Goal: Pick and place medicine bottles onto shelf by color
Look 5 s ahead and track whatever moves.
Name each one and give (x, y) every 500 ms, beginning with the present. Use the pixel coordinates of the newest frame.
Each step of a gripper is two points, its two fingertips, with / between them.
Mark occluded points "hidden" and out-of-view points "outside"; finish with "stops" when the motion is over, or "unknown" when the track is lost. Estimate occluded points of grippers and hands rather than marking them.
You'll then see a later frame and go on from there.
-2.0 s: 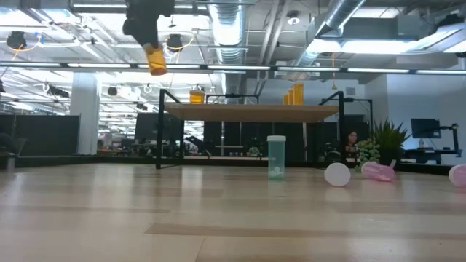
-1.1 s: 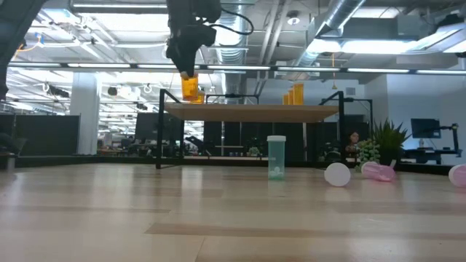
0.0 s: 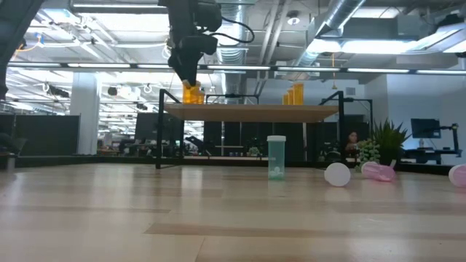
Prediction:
robot's left gripper: (188, 90)/(192, 87) (187, 91)/(192, 89) (188, 88)/(194, 85) (192, 58)/(199, 52) outside outside outside outside outside stops
robot's right gripper: outside outside outside outside outside outside outside outside outside/(316, 19) outside (295, 5)/(290, 21)

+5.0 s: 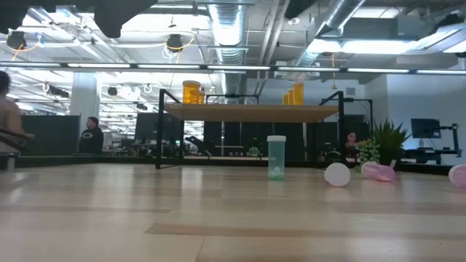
teal pill bottle: (276, 158) (276, 158) (276, 158) (276, 158) (275, 157) (275, 158) (276, 158) (277, 158) (277, 158) (276, 156) (272, 145)
robot's left gripper: outside (157, 0)/outside (157, 2)/outside (157, 5)/outside (157, 10)/outside stops
robot's right gripper: (295, 5)/(290, 21) (283, 57)/(277, 68) (267, 55)/(263, 67) (283, 86)/(279, 96) (272, 132)/(271, 134) (270, 131)/(270, 134) (269, 134)/(270, 136) (279, 150)/(279, 151) (276, 147)/(276, 149) (276, 147)/(276, 149) (275, 140)/(275, 142)

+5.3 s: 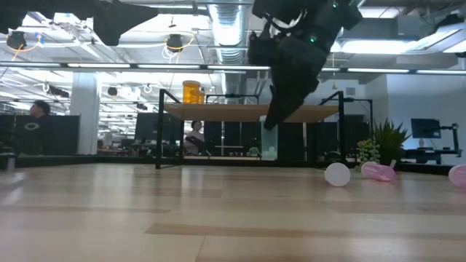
teal pill bottle: (269, 138) (264, 111) (259, 82) (266, 55) (270, 52) (268, 53) (272, 58) (261, 79) (261, 87) (261, 94) (263, 96)
robot's left gripper: (157, 11)/outside (157, 11)/outside (157, 12)/outside (157, 13)/outside (158, 15)/outside (163, 24)/outside (166, 31)/(166, 2) stops
robot's right gripper: (269, 127)/(269, 130) (262, 107)/(262, 112) (260, 70)/(260, 77) (269, 40)/(269, 49) (268, 49)/(270, 56) (268, 45)/(271, 50) (270, 49)/(273, 53) (257, 67)/(262, 71) (259, 87)/(263, 90) stops

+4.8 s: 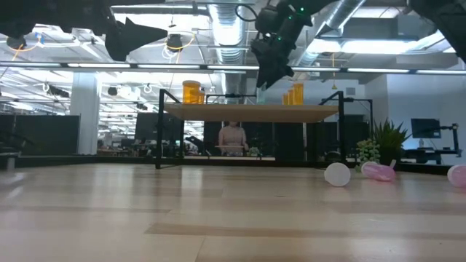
teal pill bottle: (261, 94) (264, 100) (264, 100) (267, 102) stops
robot's right gripper: (257, 87)/(262, 90) (261, 94)/(266, 97) (258, 93)/(263, 96) (263, 95)/(268, 98) (262, 95)/(266, 98) (263, 100)/(268, 103) (263, 103)/(268, 105) (263, 102)/(268, 105) (259, 93)/(268, 97) (268, 79)/(276, 84) (282, 68)/(290, 74)

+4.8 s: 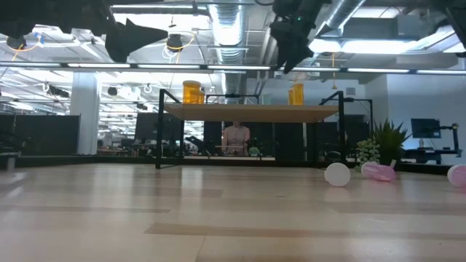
robot's right gripper: (277, 69)/(284, 74) (291, 78)/(300, 82) (292, 85)/(302, 89) (290, 96)/(300, 99) (293, 97)/(300, 99) (291, 96)/(297, 98) (287, 94)/(293, 96) stops

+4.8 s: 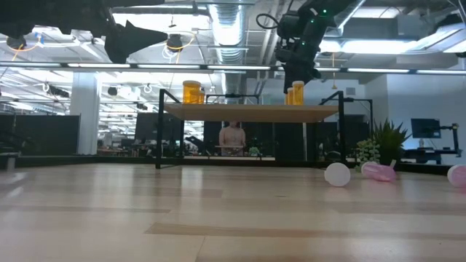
robot's left gripper: (167, 35)/(164, 2) (167, 35)/(164, 2) (167, 37)/(164, 5) (167, 40)/(161, 5) (142, 34)/outside outside outside outside (1, 125)/outside (3, 151)/outside outside
robot's right gripper: (284, 93)/(290, 96) (283, 93)/(290, 96) (286, 66)/(294, 72) (325, 4)/(330, 14) outside/(340, 4) outside/(336, 10) outside outside outside outside outside/(324, 12)

